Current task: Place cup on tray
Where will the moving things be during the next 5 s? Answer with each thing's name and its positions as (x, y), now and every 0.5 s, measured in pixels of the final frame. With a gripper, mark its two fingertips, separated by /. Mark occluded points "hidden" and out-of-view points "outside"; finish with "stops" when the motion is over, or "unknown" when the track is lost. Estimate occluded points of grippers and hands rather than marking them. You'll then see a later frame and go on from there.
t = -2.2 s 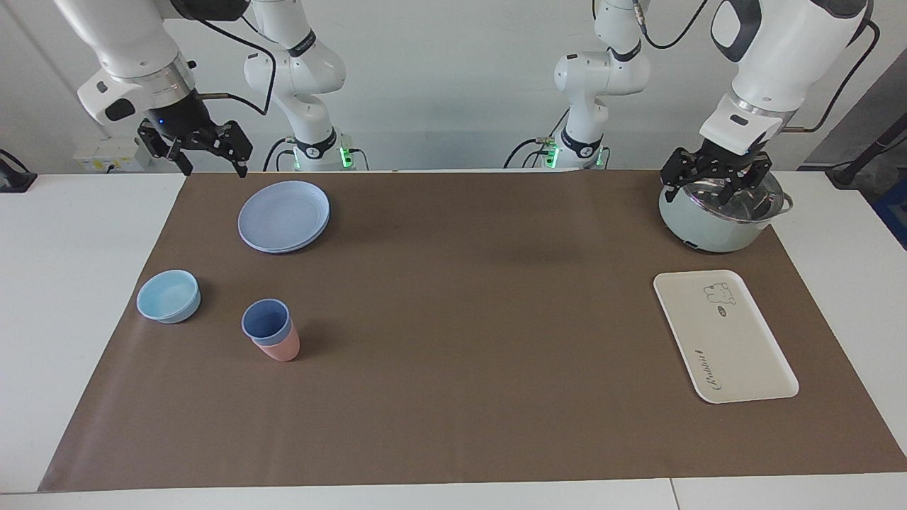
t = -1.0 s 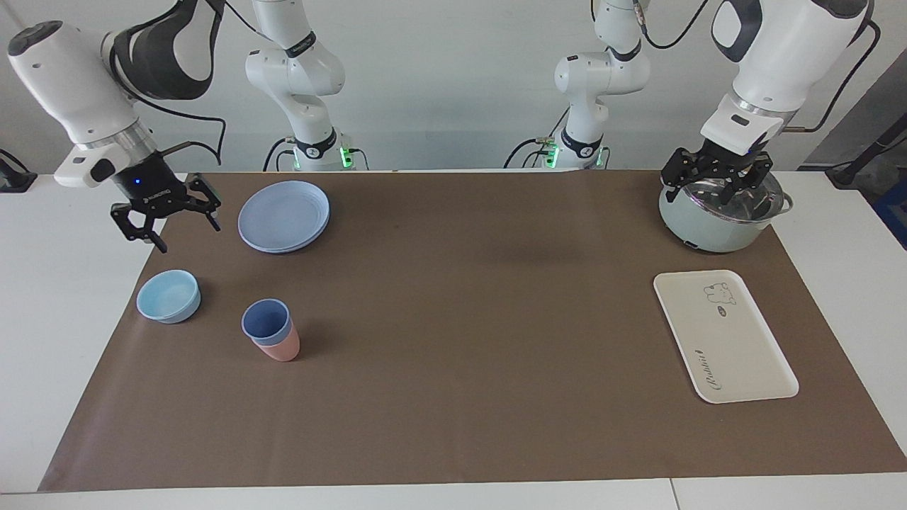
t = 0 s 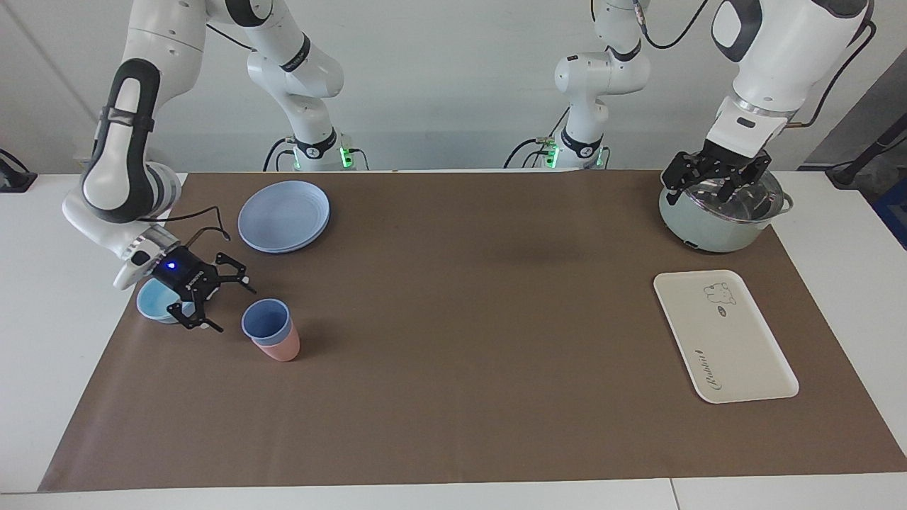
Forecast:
blue cup: (271, 327) (271, 327) (271, 329) (273, 330) (274, 331) (275, 331) (283, 315) (326, 280) (397, 250) (423, 235) (428, 225)
pink cup: (275, 337) (275, 337) (276, 338) (278, 339) (280, 339) (281, 339) (286, 324) (322, 289) (384, 255) (407, 240) (412, 230)
robot's left gripper: (673, 201)/(721, 198) (675, 202)/(721, 197) (676, 202)/(723, 197) (680, 202)/(726, 197) (680, 202)/(726, 197) (678, 202)/(725, 197) (675, 202)/(722, 197) (644, 199)/(683, 200) (593, 204)/(619, 210) (507, 248)/(532, 252) (460, 249)/(483, 253)
robot's right gripper: (224, 331)/(255, 296) (242, 345)/(272, 310) (252, 353)/(283, 317) (259, 355)/(290, 320) (268, 356)/(299, 321) (273, 357)/(300, 327) (277, 353)/(305, 321) (302, 308)/(330, 275) (383, 275)/(408, 245) (408, 250)/(429, 222) (413, 243)/(433, 217)

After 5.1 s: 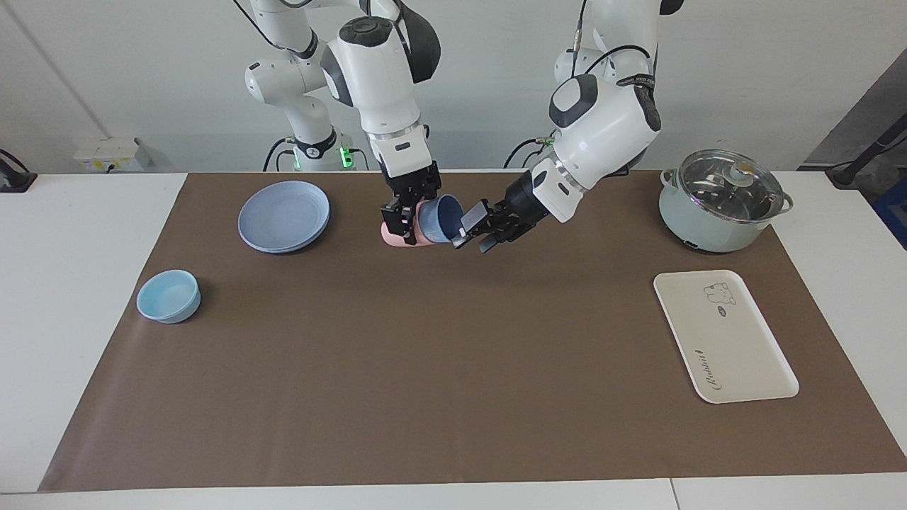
blue cup: (429, 222) (431, 222) (433, 222) (447, 222) (482, 233) (598, 277) (695, 285) (727, 288) (729, 302) stops
pink cup: (414, 227) (414, 227) (414, 227) (412, 227) (412, 228) (405, 235) (376, 261) (302, 317) (280, 348) (282, 348) (283, 341)
robot's left gripper: (457, 244)/(481, 248) (454, 225)/(478, 231) (452, 217)/(460, 219) (460, 220)/(462, 221) (507, 233)/(508, 234) (628, 277)/(629, 278) (733, 281)/(734, 282) (758, 285)/(760, 285) (753, 301)/(755, 301) (747, 296)/(771, 302) (752, 263)/(773, 272)
robot's right gripper: (413, 244)/(433, 217) (412, 244)/(432, 218) (412, 245)/(432, 218) (412, 245)/(432, 218) (411, 247)/(431, 221) (410, 248)/(430, 221) (362, 287)/(390, 258) (286, 342)/(320, 309) (269, 371)/(303, 341) (273, 367)/(303, 337) (270, 358)/(304, 326)

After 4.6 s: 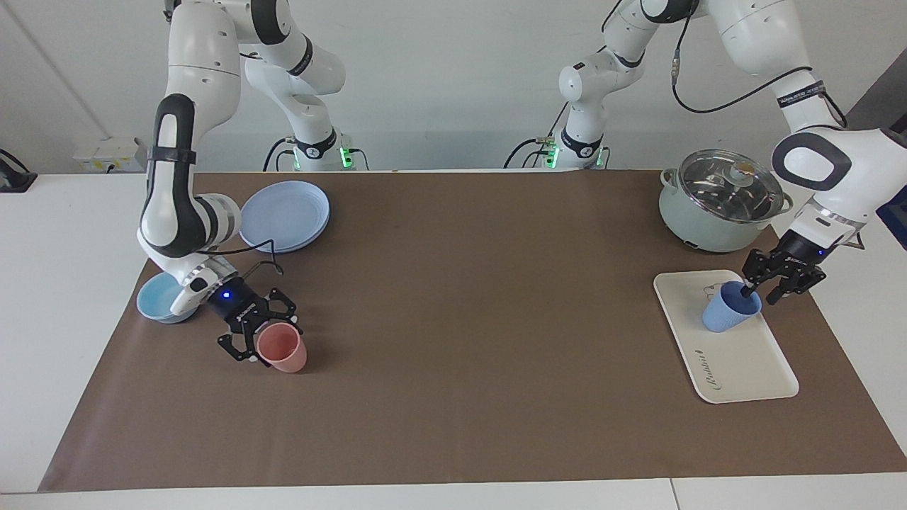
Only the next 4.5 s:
robot's left gripper: (747, 292)/(770, 299) (751, 258)/(772, 267) (740, 230)/(756, 238) (718, 216)/(752, 224) (721, 202)/(766, 206) (704, 206)/(751, 207) (696, 203)/(742, 204) stops
robot's right gripper: (275, 363)/(304, 335) (269, 358)/(303, 326) (257, 348)/(294, 314) (245, 323)/(283, 288) (216, 285)/(260, 255) (191, 243)/(246, 227) (173, 200)/(227, 197) (172, 173)/(225, 173) stops

